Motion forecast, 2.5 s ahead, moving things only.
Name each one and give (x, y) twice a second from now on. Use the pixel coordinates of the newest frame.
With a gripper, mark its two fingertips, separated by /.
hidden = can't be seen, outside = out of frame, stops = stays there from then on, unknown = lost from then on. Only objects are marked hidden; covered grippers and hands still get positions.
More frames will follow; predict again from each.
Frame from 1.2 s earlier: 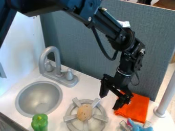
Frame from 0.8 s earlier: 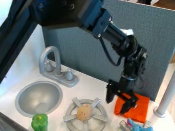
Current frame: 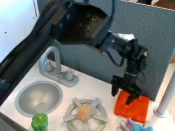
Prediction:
orange folded cloth: (132, 106) (132, 106) (130, 107) (124, 105) (116, 101) (110, 99)
black robot gripper: (113, 95)/(127, 104) (125, 105)/(138, 115) (125, 109)/(138, 119) (118, 106)/(130, 118) (110, 102)/(119, 114) (103, 98)/(111, 111)

